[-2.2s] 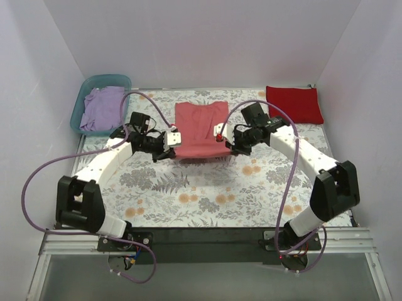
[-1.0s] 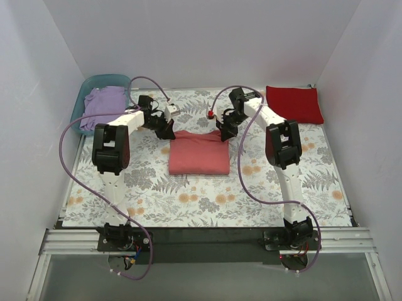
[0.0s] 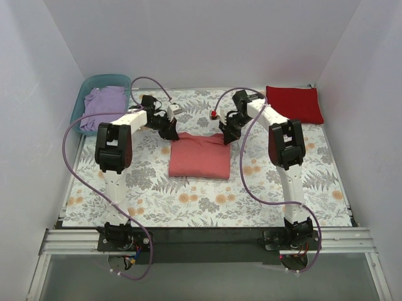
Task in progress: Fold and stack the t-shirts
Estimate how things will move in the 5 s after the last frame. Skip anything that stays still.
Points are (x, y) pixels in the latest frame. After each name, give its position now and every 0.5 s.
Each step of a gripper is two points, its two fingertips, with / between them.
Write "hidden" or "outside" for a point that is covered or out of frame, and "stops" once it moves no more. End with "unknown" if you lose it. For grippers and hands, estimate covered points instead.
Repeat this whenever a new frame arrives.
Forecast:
robot's left gripper: (178, 139)/(179, 139) (174, 131)/(176, 135) (181, 129)/(184, 130) (188, 138)/(190, 135) (186, 139)/(188, 136) (187, 166)/(190, 160) (195, 145)/(200, 146) (218, 163)/(220, 171) (227, 167)/(227, 173) (230, 167)/(230, 168) (233, 160)/(234, 161)
robot's right gripper: (225, 144)/(225, 144) (222, 138)/(223, 129) (219, 134)/(221, 132) (207, 140)/(210, 141) (205, 139)/(209, 140) (207, 165)/(211, 169) (231, 140)/(236, 141) (248, 144)/(257, 148) (247, 150)/(255, 157) (245, 152)/(253, 160) (234, 149)/(239, 157)

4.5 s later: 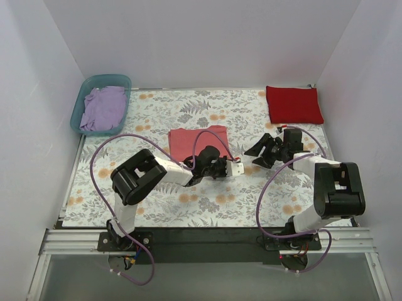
salmon pink t-shirt: (199, 150) (200, 150) (201, 150) (201, 150) (201, 149) (221, 135) (245, 116) (253, 110) (263, 100) (270, 93) (271, 87)
robot's left gripper: (230, 167)/(230, 168) (233, 160)/(234, 162) (234, 159)/(234, 160) (235, 157)/(235, 159) (235, 157)/(236, 158) (210, 132)/(219, 146) (194, 147)/(207, 159) (191, 147)/(205, 161) (189, 149)/(204, 163) stops
robot's right gripper: (245, 153)/(253, 160) (235, 149)/(241, 157) (225, 146)/(229, 152) (226, 139)/(229, 145) (224, 139)/(224, 139) (235, 118)/(235, 118) (257, 93)/(257, 93) (265, 91)/(265, 91) (270, 76)/(270, 76) (272, 71)/(272, 71) (274, 64)/(274, 64)

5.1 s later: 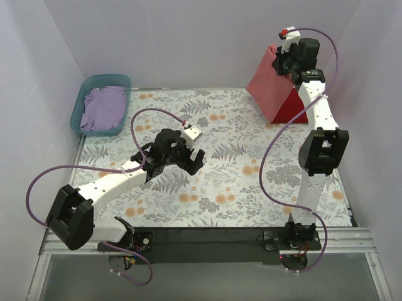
salmon pink t-shirt: (271, 85) (282, 86) (286, 89) (280, 87) (273, 86) (270, 86) (270, 87) (269, 88) (275, 92) (283, 97) (290, 103)
robot's right gripper: (275, 63)/(275, 63) (288, 64)/(288, 64) (294, 69)/(294, 69) (280, 67)/(280, 67) (275, 64)/(275, 64) (269, 63)/(269, 63) (264, 61)/(264, 61) (273, 66)/(273, 66) (287, 70)/(287, 70) (302, 78)/(302, 78) (305, 89)/(313, 88)

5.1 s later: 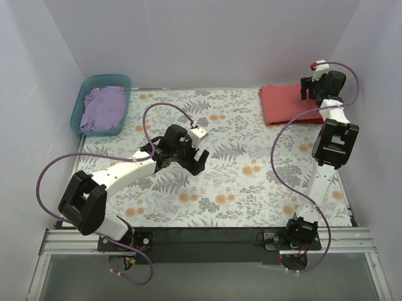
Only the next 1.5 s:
robot's left gripper: (190, 155)/(205, 168) (183, 143)/(199, 150) (165, 131)/(182, 130) (160, 154)/(177, 153)
robot's right gripper: (302, 90)/(318, 87) (300, 72)/(321, 65) (285, 113)/(303, 107) (266, 159)/(282, 152)

